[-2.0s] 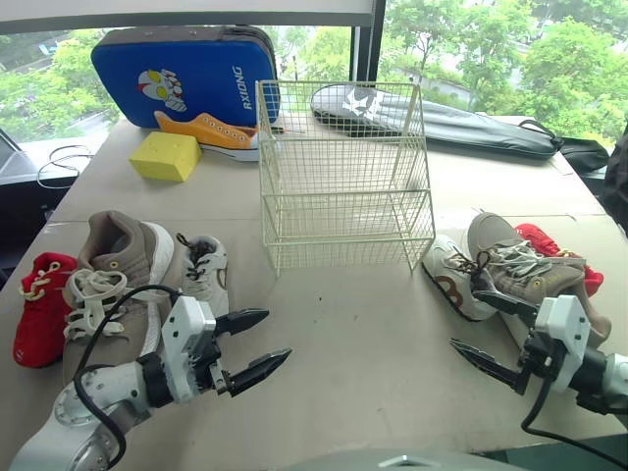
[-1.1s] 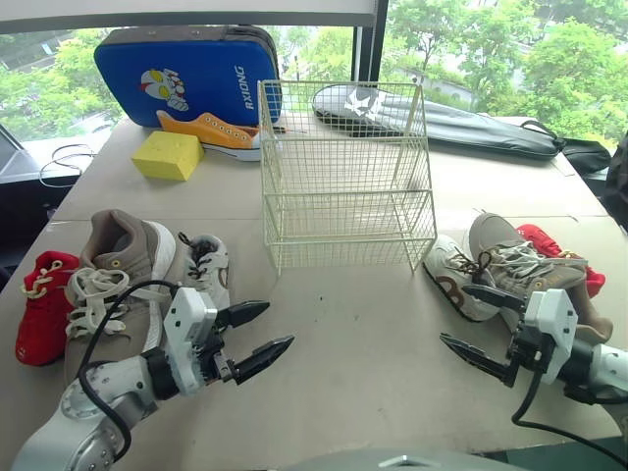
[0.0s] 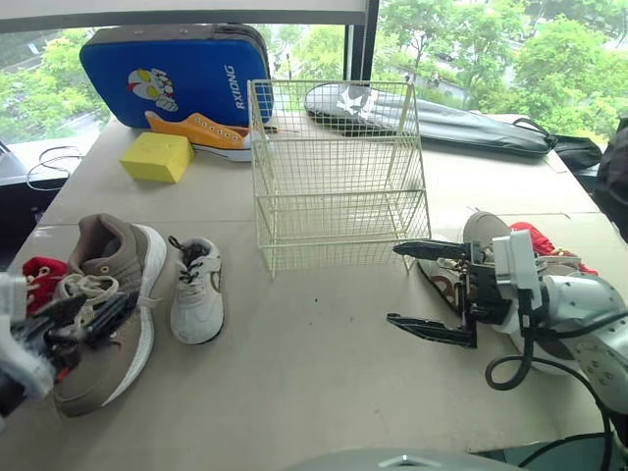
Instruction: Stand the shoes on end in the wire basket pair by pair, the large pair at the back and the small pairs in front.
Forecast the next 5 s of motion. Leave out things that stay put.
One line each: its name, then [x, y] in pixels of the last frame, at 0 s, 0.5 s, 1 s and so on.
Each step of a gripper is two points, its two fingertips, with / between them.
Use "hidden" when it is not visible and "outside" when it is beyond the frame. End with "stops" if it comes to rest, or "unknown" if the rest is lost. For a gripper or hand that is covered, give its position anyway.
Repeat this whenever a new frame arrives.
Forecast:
large brown sneaker: [529, 290] [529, 290] [534, 292] [536, 294] [538, 295] [540, 296] [537, 295] [549, 283] [603, 221] [486, 83] [329, 201]
large brown sneaker: [108, 313] [109, 312] [115, 306] [117, 305] [119, 303] [121, 301] [120, 302] [124, 300] [122, 300] stops
small white shoe: [455, 278] [455, 278] [460, 279] stops
small white shoe: [197, 289] [197, 289] [202, 287] [204, 286] [205, 285] [207, 284] [206, 284] [210, 283] [208, 283] stops
cream wire basket: [339, 177] [339, 177] [343, 177] [345, 176] stops
left gripper: [86, 296]/[138, 292] [67, 319]/[119, 313] [273, 305]/[294, 363] [303, 294]/[319, 353] [334, 284]/[343, 343] [364, 273]/[368, 333] [357, 279]/[362, 340] [360, 266]/[366, 322] [382, 230]/[386, 270] [383, 121]/[395, 126] [234, 77]/[243, 101]
right gripper: [394, 248]/[387, 317] [379, 255]/[382, 326] [435, 279]/[427, 330] [499, 301]/[481, 345] [564, 323]/[536, 361] [626, 345]/[591, 377] [599, 330]/[569, 346] [601, 319]/[581, 331] outside [542, 159]/[520, 173] [456, 177]/[459, 198]

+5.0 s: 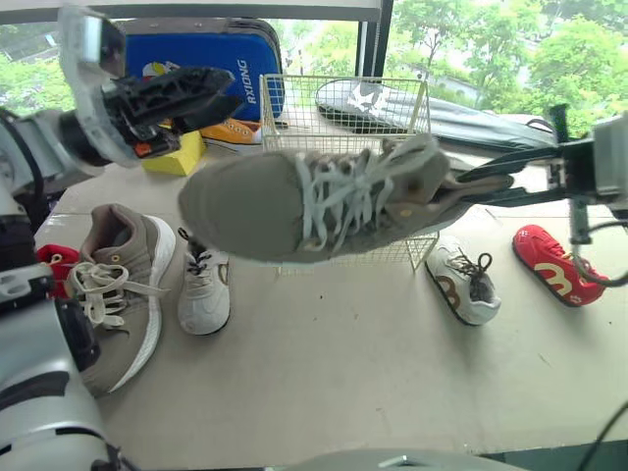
large brown sneaker: [329, 201] [332, 237] [340, 253] [357, 237] [374, 222] [382, 205] [383, 187] [385, 169] [394, 131] [413, 61] [404, 42]
left gripper: [234, 77]/[243, 101] [299, 169]/[301, 182] [341, 220]/[338, 227] [348, 211]/[343, 218] [355, 203]/[349, 210] [356, 188]/[349, 198] [351, 170]/[345, 185] [347, 152]/[340, 172] [329, 154]/[336, 181] [307, 197]/[330, 229] [294, 194]/[322, 224]
right gripper: [456, 177]/[459, 198] [418, 180]/[425, 198] [408, 164]/[414, 187] [442, 119]/[439, 157] [475, 73]/[463, 128] [472, 83]/[456, 134] [444, 129]/[428, 162] [416, 176]/[400, 190] [419, 154]/[401, 165] [454, 52]/[432, 75] [445, 20]/[424, 48]

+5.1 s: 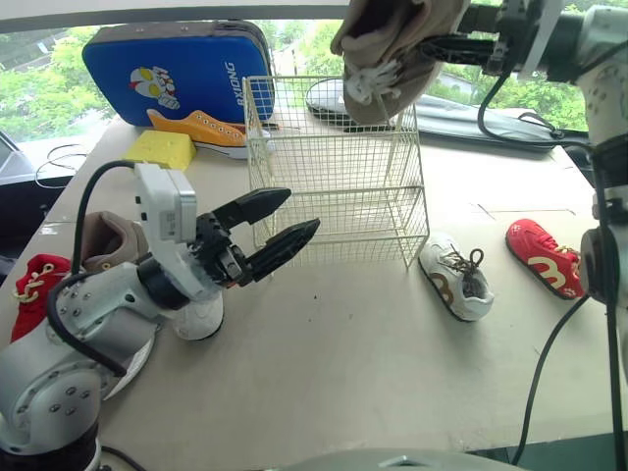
large brown sneaker: [400, 41] [392, 54] [388, 71] [384, 88] [382, 104] [387, 112] [382, 113] [384, 113] [385, 113] [392, 113] [397, 112]
large brown sneaker: [111, 309] [105, 313] [106, 312] [108, 312] [109, 310] [111, 309] [108, 312] [108, 310] [109, 308] [115, 304] [131, 307]
cream wire basket: [338, 173] [334, 174] [337, 178] [341, 183] [345, 186] [345, 186] [341, 186] [342, 186] [344, 186] [349, 186] [354, 185]
left gripper: [291, 191]/[320, 221] [289, 185]/[319, 213] [288, 185]/[317, 212] [286, 184]/[315, 210] [287, 183]/[315, 208] [295, 184]/[321, 208] [269, 195]/[295, 213] [175, 216]/[207, 221] [82, 267]/[100, 267] [88, 287]/[91, 292] [114, 298]/[117, 305]
right gripper: [442, 18]/[420, 46] [424, 43]/[408, 75] [418, 64]/[404, 97] [412, 84]/[400, 119] [419, 94]/[406, 133] [460, 82]/[439, 129] [424, 152]/[402, 198] [382, 199]/[370, 264] [360, 212]/[361, 287] [361, 216]/[363, 291] [377, 215]/[374, 290]

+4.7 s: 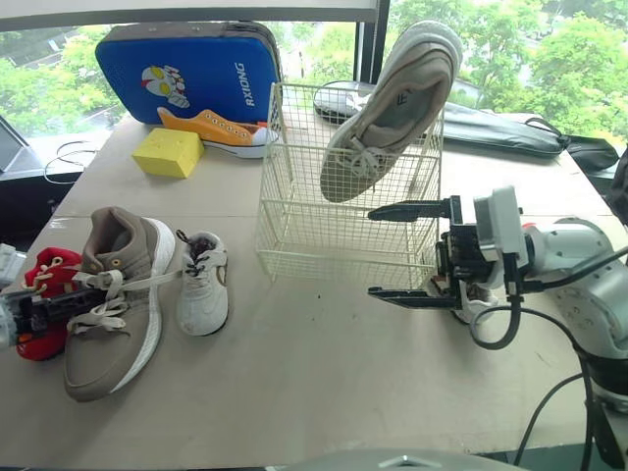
large brown sneaker: [394, 113] [398, 111] [409, 112] [402, 108] [403, 111] [406, 112] [409, 112] [412, 113] [405, 113] [410, 112] [410, 112]
large brown sneaker: [118, 302] [139, 310] [204, 69] [345, 20] [337, 67] [336, 86] [337, 99] [338, 111] stops
small white shoe: [203, 284] [216, 284] [226, 269] stops
left gripper: [106, 292]/[108, 298] [120, 302]/[124, 309] [165, 77]/[177, 90] [316, 0]/[324, 12] [308, 70]/[316, 82] [306, 128]/[316, 147] [306, 183]/[318, 210] [306, 238]/[320, 273] [346, 257]/[351, 306] [366, 261]/[369, 313] [366, 262]/[370, 315]
right gripper: [368, 215]/[368, 290] [383, 216]/[379, 290] [394, 207]/[384, 278] [425, 185]/[397, 254] [436, 183]/[402, 248] [448, 185]/[412, 244] [461, 188]/[422, 240] [474, 192]/[433, 235] [590, 276]/[540, 304] [599, 273]/[555, 295] [556, 282]/[516, 302]

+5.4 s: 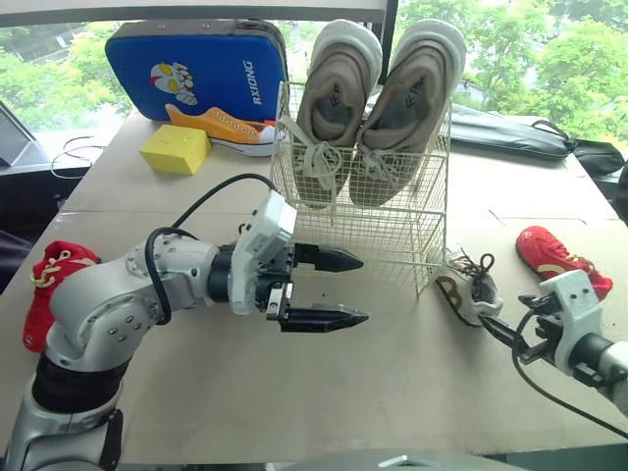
small white shoe: [467, 283] [499, 283] [527, 272] [456, 236] [405, 225] [365, 209] [332, 166] [335, 171] [343, 178] [386, 145] [427, 135]
left gripper: [364, 264]/[369, 316] [362, 254]/[368, 305] [364, 218]/[369, 253] [377, 194]/[383, 210] [388, 217]/[396, 229] [355, 206]/[361, 214] [320, 177]/[327, 182] [323, 184]/[330, 188] [324, 189]/[335, 199] [319, 202]/[337, 230] [324, 228]/[339, 268]
right gripper: [519, 297]/[479, 316] [524, 298]/[496, 314] [563, 270]/[553, 293] [491, 201]/[510, 231] [425, 185]/[454, 215] [438, 171]/[446, 213] [393, 172]/[385, 205] [374, 190]/[367, 208] [379, 195]/[372, 205] [421, 166]/[413, 176] [458, 149]/[447, 159]

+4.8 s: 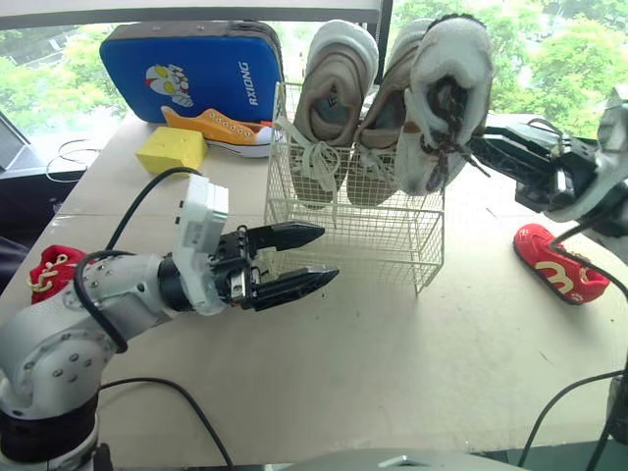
large brown sneaker: [403, 112] [409, 112] [408, 112] [406, 111] [405, 111] [409, 110] [405, 110] [399, 110] [414, 111] [423, 112] [430, 114]
large brown sneaker: [332, 114] [335, 113] [334, 113] [333, 113] [331, 113] [335, 112] [331, 113] [326, 115] [341, 114] [349, 115] [359, 117]
small white shoe: [444, 104] [416, 162] [409, 180] [403, 183] [405, 183] [409, 183] [407, 183] [406, 183] [417, 183] [424, 184] [430, 183]
small white shoe: [217, 275] [220, 273] [219, 273] [219, 274] [218, 275] [219, 276] [214, 299] [224, 300] [302, 157] [345, 125] [360, 140]
cream wire basket: [354, 184] [357, 184] [358, 184] [359, 183] [358, 182] [361, 182] [358, 183] [356, 184] [369, 183] [377, 183] [385, 184]
left gripper: [325, 231]/[339, 271] [323, 227]/[340, 267] [319, 229]/[338, 270] [288, 226]/[309, 259] [244, 227]/[266, 246] [230, 249]/[241, 258] [217, 280]/[224, 287] [222, 286]/[230, 293] [289, 163]/[300, 167] [324, 129]/[338, 138] [335, 136]/[352, 147]
right gripper: [476, 131]/[466, 142] [446, 170]/[435, 178] [443, 183]/[431, 201] [453, 175]/[436, 214] [452, 189]/[434, 243] [421, 236]/[409, 304] [410, 256]/[402, 328] [414, 254]/[407, 325] [421, 240]/[413, 305] [453, 223]/[426, 282] [483, 215]/[437, 269]

